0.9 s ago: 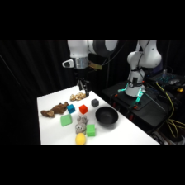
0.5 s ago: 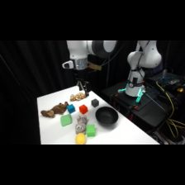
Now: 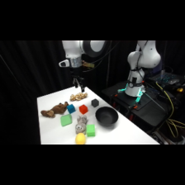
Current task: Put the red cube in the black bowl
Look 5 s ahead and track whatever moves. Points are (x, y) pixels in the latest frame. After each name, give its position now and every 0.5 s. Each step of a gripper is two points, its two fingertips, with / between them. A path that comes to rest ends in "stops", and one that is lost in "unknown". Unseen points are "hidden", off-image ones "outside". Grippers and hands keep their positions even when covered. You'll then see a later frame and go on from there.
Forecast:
red cube: (84, 109) (84, 109) (84, 109) (84, 109) (84, 109) (84, 109) (84, 104) (85, 100) (88, 97) (97, 102) (106, 107)
gripper: (77, 88)/(83, 92) (77, 92)/(84, 95) (77, 95)/(82, 99) (79, 101)/(85, 106) (81, 104)/(86, 109) (83, 107)/(88, 112) (83, 108)/(86, 111) (82, 101)/(85, 105) (88, 93)/(91, 96) (100, 96)/(105, 100) (106, 104)/(111, 108)

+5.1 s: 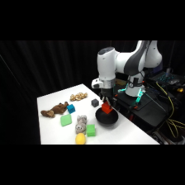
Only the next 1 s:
red cube: (107, 108) (104, 115) (106, 116)
gripper: (105, 105)/(111, 109) (102, 109)/(109, 114) (96, 105)/(105, 111)

